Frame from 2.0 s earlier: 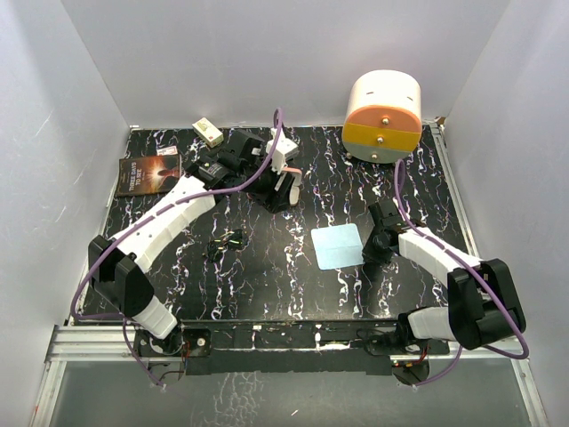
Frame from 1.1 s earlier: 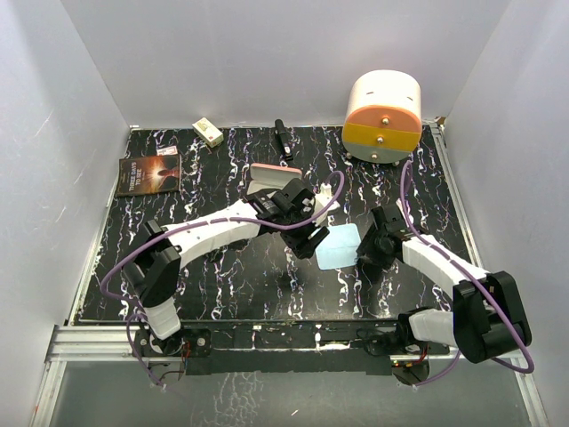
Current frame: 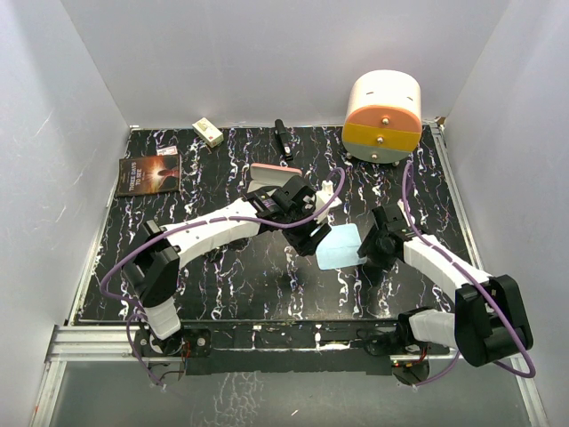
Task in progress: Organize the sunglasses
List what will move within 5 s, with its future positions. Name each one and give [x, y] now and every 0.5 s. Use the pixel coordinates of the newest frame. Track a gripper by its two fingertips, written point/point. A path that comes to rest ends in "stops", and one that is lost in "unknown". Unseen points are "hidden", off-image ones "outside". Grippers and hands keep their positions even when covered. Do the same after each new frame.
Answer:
robot's left gripper: [304, 238]/[313, 252] [305, 239]/[314, 253] [306, 241]/[315, 254] [308, 249]/[315, 265] [315, 248]/[322, 269] [317, 258]/[322, 279] [321, 259]/[326, 278] [324, 267]/[325, 271] [326, 268]/[326, 268] [323, 265]/[323, 267] [321, 262]/[325, 277]
robot's right gripper: [362, 254]/[374, 262] [360, 253]/[369, 258] [361, 255]/[362, 256] stops

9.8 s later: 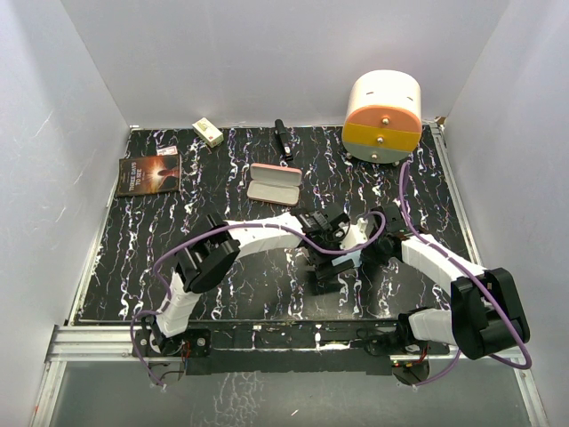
robot's left gripper: [322, 258]/[329, 280] [323, 260]/[330, 282] [329, 266]/[334, 277] [334, 273]/[334, 273] [339, 265]/[339, 265] [349, 265]/[349, 265] [320, 259]/[320, 259] [313, 252]/[313, 252] [332, 260]/[332, 260] [337, 264]/[337, 264] [317, 249]/[317, 249]
robot's right gripper: [363, 257]/[363, 257] [364, 256]/[365, 256] [367, 254]/[367, 254] [368, 254]/[368, 255] [375, 246]/[376, 247] [375, 226]/[375, 227] [359, 224]/[360, 225] [350, 222]/[351, 223] [361, 217]/[361, 218] [367, 225]/[368, 225] [352, 229]/[353, 229]

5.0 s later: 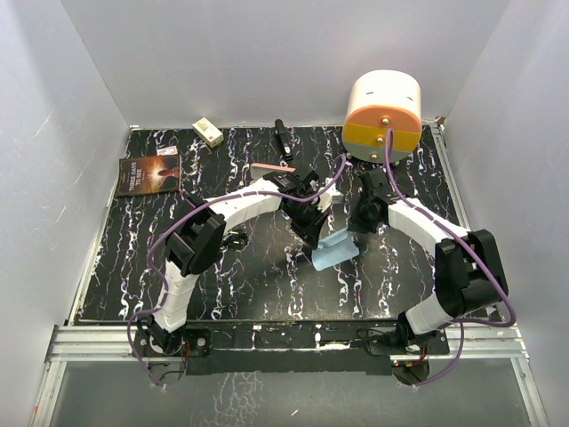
robot's left gripper: [316, 249]/[316, 249] [313, 245]/[313, 245] [315, 248]/[315, 248] [319, 258]/[319, 258] [318, 260]/[318, 260] [319, 266]/[319, 266] [319, 267]/[319, 267] [318, 261]/[318, 261] stops
robot's right gripper: [351, 227]/[351, 227] [344, 217]/[345, 218] [346, 219]/[347, 220] [346, 224]/[346, 224] [348, 232]/[349, 232] [351, 236]/[351, 236] [350, 237]/[350, 237] [348, 233]/[349, 233] stops

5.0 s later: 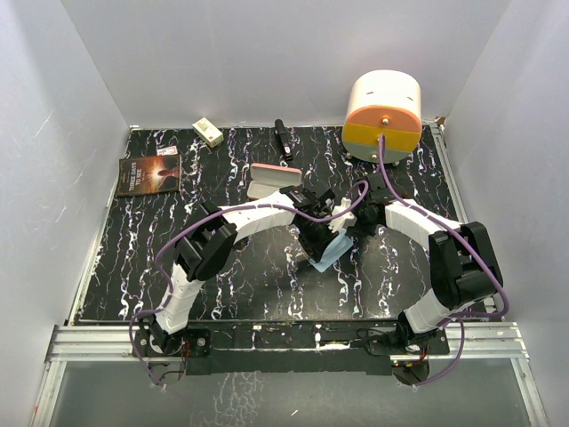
robot's left gripper: [318, 262]/[318, 262] [318, 263]/[318, 263] [317, 265]/[317, 265] [317, 265]/[317, 265] [316, 265]/[318, 268] [316, 256]/[319, 261] [319, 253]/[322, 258] [320, 250]/[324, 255] [321, 247]/[325, 252] stops

